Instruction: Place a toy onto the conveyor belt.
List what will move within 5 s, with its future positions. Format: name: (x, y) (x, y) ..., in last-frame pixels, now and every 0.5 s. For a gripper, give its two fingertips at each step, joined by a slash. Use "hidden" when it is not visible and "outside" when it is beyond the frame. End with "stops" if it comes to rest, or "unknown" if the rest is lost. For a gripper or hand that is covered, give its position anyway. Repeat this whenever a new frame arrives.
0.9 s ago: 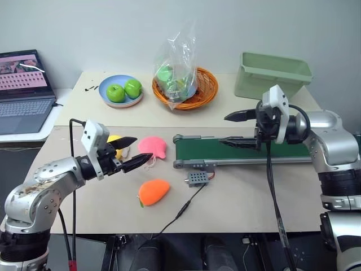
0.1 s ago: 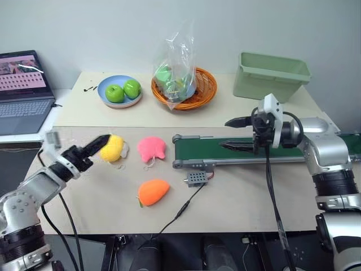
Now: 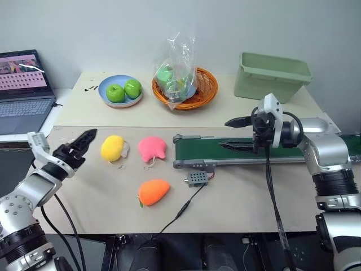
yellow plush toy: (114, 148) (114, 148) (114, 148) (116, 148) (115, 121) (159, 121) (192, 131) (202, 141) (224, 144) (252, 144) (284, 144)
left gripper: (97, 129)/(95, 136) (94, 149)/(93, 166) (107, 147)/(106, 163) (114, 150)/(112, 158) (113, 128)/(111, 131) (154, 121)/(151, 125) (187, 128)/(183, 132) (197, 139)/(193, 140) (193, 123)/(193, 144) (160, 112)/(172, 134) (157, 115)/(172, 134)
right gripper: (225, 124)/(219, 144) (226, 123)/(220, 143) (232, 121)/(224, 141) (233, 120)/(226, 141) (232, 120)/(225, 141) (233, 124)/(226, 145) (239, 126)/(229, 146) (242, 126)/(231, 146) (242, 123)/(231, 143) (237, 118)/(228, 139) (228, 116)/(221, 138)

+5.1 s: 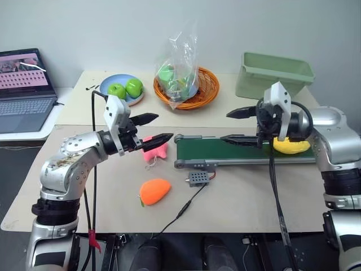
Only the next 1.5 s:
yellow plush toy: (291, 144) (312, 143) hidden hidden
right gripper: (226, 116)/(220, 138) (229, 115)/(222, 137) (237, 111)/(230, 132) (237, 111)/(230, 132)

